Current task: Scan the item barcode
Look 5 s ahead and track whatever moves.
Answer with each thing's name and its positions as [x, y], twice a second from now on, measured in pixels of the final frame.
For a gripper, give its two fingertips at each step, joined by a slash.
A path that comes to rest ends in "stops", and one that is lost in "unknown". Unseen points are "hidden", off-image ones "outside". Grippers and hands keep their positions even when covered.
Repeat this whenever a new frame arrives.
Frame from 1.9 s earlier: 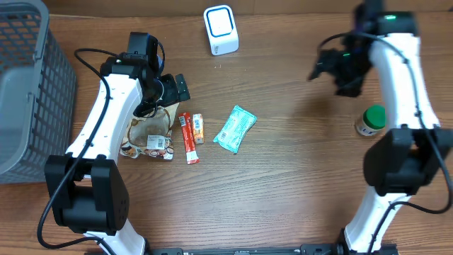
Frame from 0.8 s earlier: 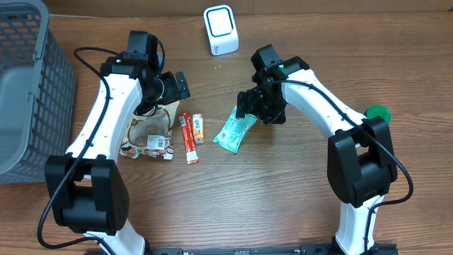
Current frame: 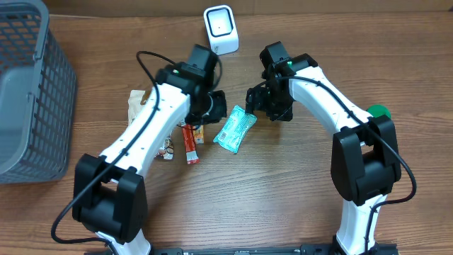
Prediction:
teal plastic packet: [235, 129] [235, 129] [235, 129] [236, 129] [236, 129] [237, 129] [240, 129] [243, 129] [244, 134] [245, 138] [246, 138]
robot's left gripper: [218, 118]/[218, 118] [217, 124]/[217, 124] [218, 125]/[218, 125] [221, 133]/[221, 133] [222, 134]/[222, 134] [222, 134]/[222, 134] [228, 131]/[228, 131] [227, 132]/[227, 132] [225, 131]/[226, 131] [225, 132]/[226, 132] [224, 143]/[226, 143]
robot's right gripper: [247, 113]/[272, 118] [247, 114]/[271, 117] [246, 112]/[269, 115] [246, 119]/[268, 122] [242, 112]/[263, 114] [247, 124]/[267, 125] [247, 113]/[264, 114] [250, 119]/[265, 120] [254, 129]/[270, 130] stops

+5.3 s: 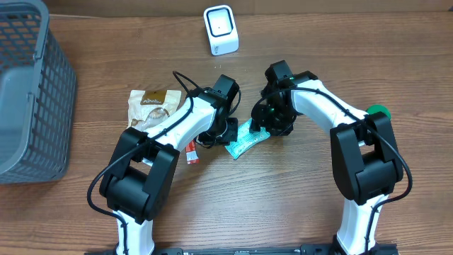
teal plastic packet: [246, 138] [246, 137] [245, 137] [245, 136] [244, 136] [245, 132] [251, 116] [261, 91] [269, 54] [247, 23] hidden
robot's left gripper: [225, 142]/[227, 142] [227, 142]/[227, 142] [221, 140]/[221, 140] [206, 105]/[206, 105] [152, 99]/[157, 98] [133, 104]/[165, 92] stops
robot's right gripper: [251, 132]/[267, 134] [251, 133]/[255, 134] [256, 134]/[256, 134] [256, 133]/[257, 133] [256, 132]/[257, 132] [256, 132]/[257, 132] [270, 93]/[271, 93] [277, 85]/[278, 85] [284, 57]/[285, 57] [263, 20]/[264, 20] [231, 6]/[232, 6]

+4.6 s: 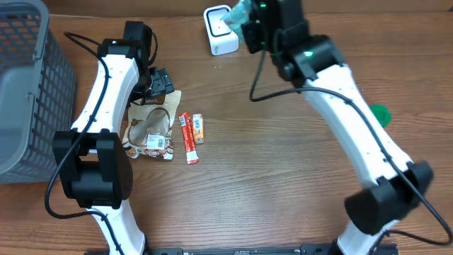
teal plastic packet: [241, 17] hidden [225, 10] [225, 11] [225, 13] [225, 14] hidden hidden [294, 108] [300, 125] [300, 125]
robot's right gripper: [253, 16]/[254, 16] [229, 7]/[230, 6] [231, 6]/[232, 5] [230, 15]/[231, 14] [230, 15]/[231, 14] [231, 13]/[231, 12] [238, 17]/[239, 16] [260, 23]/[261, 22] [305, 102]/[306, 101] [305, 114]/[324, 110] [291, 98]/[301, 102]

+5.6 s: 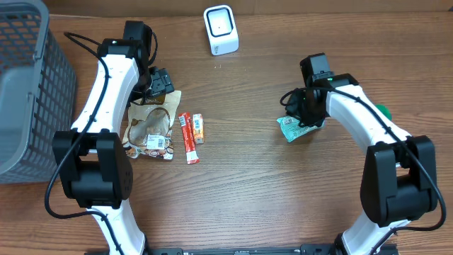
teal plastic packet: [300, 125] [304, 127] [306, 127] [306, 127] [306, 127] [306, 127] [306, 127] [306, 127] [309, 129] [315, 134] [321, 138]
robot's right gripper: [292, 114]/[301, 118] [302, 120]/[311, 124] [296, 110]/[315, 114] [274, 102]/[289, 107] [276, 116]/[293, 121] [291, 134]/[311, 138] [284, 119]/[300, 123] [281, 104]/[281, 104] [290, 113]/[290, 113] [296, 118]/[296, 118] [316, 134]/[316, 134]

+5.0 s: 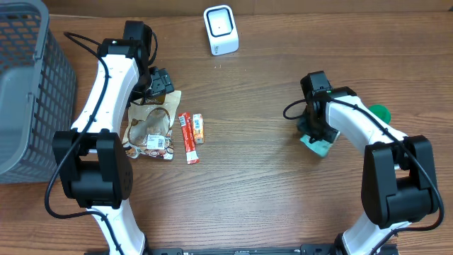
teal plastic packet: [321, 138] [328, 138] [333, 136] [338, 135] stops
robot's right gripper: [316, 134]/[316, 134] [317, 124]/[317, 124] [312, 138]/[312, 138] [330, 148]/[331, 148] [290, 107]/[295, 109] [216, 119]/[232, 117] [196, 122]/[212, 118] [195, 131]/[209, 127] [193, 128]/[211, 124] [191, 127]/[210, 123] [191, 130]/[207, 126]

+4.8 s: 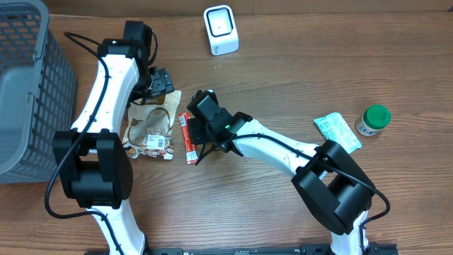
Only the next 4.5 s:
robot's right gripper: [191, 130]/[207, 126] [195, 130]/[204, 128] [205, 128]/[210, 127] [227, 123]/[231, 123] [252, 123]/[258, 122] [246, 125]/[255, 123] [241, 126]/[250, 124] [249, 124]/[258, 123] stops

